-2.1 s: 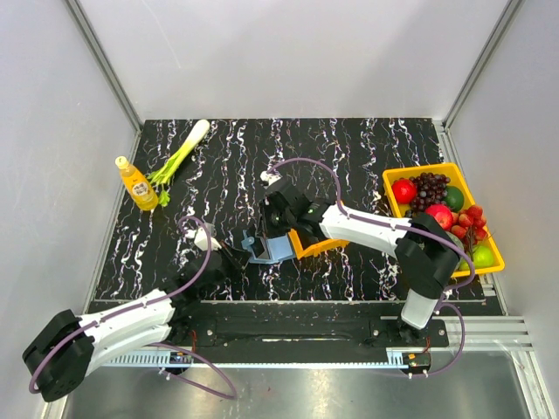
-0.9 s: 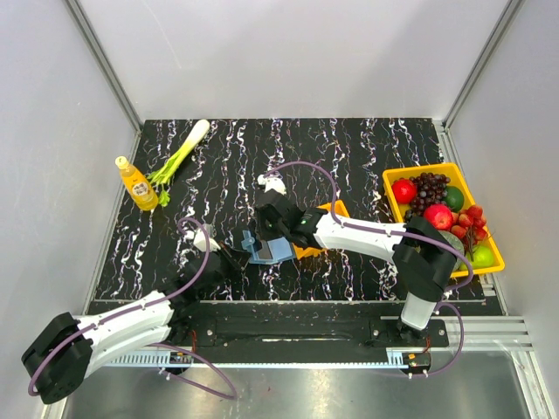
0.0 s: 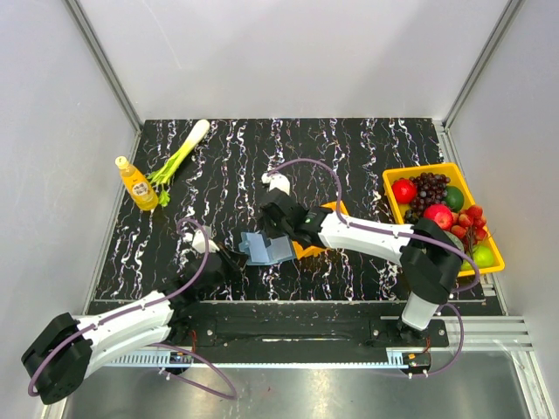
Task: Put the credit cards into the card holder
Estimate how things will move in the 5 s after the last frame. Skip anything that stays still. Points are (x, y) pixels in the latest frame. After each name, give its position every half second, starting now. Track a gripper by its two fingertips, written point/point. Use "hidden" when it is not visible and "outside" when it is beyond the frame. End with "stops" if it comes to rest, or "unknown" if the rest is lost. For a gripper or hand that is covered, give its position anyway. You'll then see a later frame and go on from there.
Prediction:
black credit card: (266, 240) (284, 241) (285, 239) (285, 239) (286, 241) (284, 244) (278, 245) (272, 246) stops
right gripper: (266, 235)/(269, 236) (284, 232)/(287, 234) (285, 230)/(289, 232) (285, 229)/(289, 231) (286, 232)/(290, 234) (285, 235)/(287, 238) (279, 236)/(282, 238) (273, 236)/(277, 238) (272, 240)/(275, 242) stops

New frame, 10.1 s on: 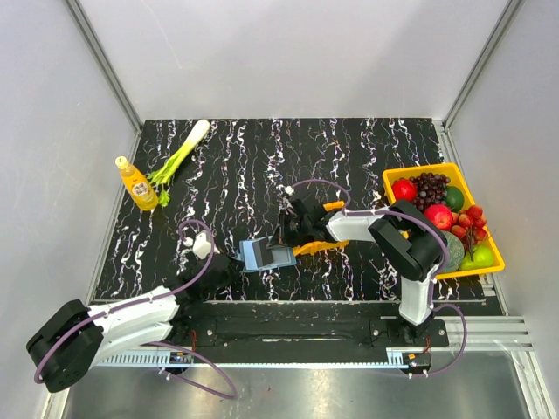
right gripper: (266, 247)/(269, 249) (262, 248)/(265, 250) (262, 250)/(265, 252) (261, 252)/(264, 253) (258, 253)/(263, 254) (257, 252)/(263, 254) (257, 252)/(264, 255) (255, 254)/(262, 257) (256, 253)/(264, 255) (266, 246)/(273, 248) (282, 239)/(288, 242)

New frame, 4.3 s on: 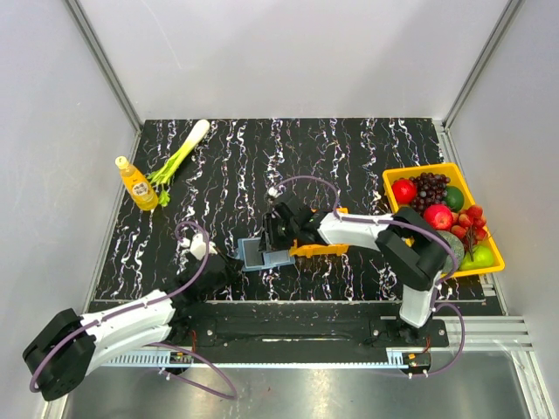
right gripper: (259, 250)/(266, 251) (274, 243)/(281, 245) (289, 236)/(296, 239) (304, 229)/(311, 232) (296, 227)/(305, 230) (289, 229)/(298, 231) (288, 230)/(296, 232) (286, 231)/(292, 233) (286, 225)/(292, 228) (291, 232)/(298, 234) (293, 233)/(299, 234)

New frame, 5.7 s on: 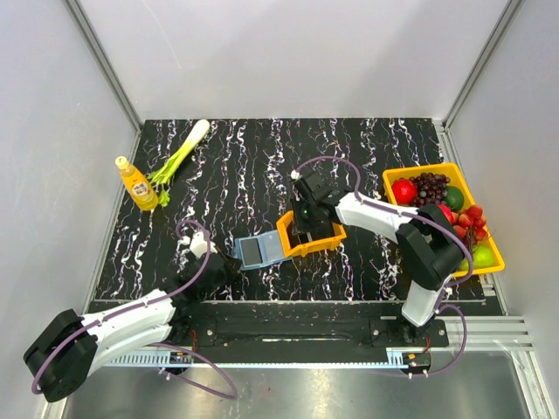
black credit card: (300, 237) (285, 241) (271, 245) (259, 248) (259, 249) (259, 249) (258, 249) (255, 248) stops
right gripper: (295, 233)/(300, 234) (282, 235)/(286, 236) (269, 238)/(272, 239) (257, 240)/(260, 241) (255, 240)/(259, 241) (254, 241)/(258, 242) (252, 241)/(255, 242) (250, 241)/(253, 242) stops

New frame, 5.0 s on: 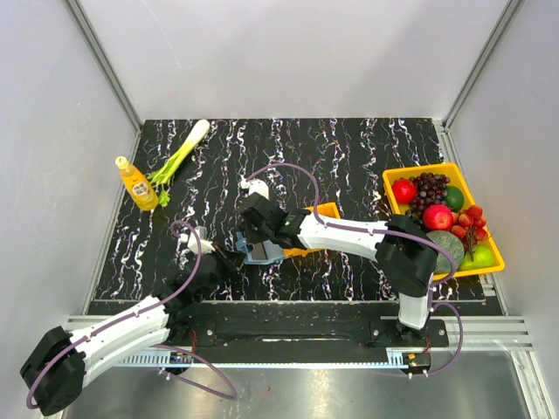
black credit card: (252, 248) (254, 248) (256, 246) (262, 244) (263, 246) (264, 247) (268, 248) stops
right gripper: (247, 243)/(251, 244) (249, 243)/(253, 244) (253, 242)/(256, 243) (260, 240)/(263, 241) (261, 239)/(265, 240) (264, 238)/(268, 240) (268, 240)/(271, 242) (267, 242)/(271, 244) stops

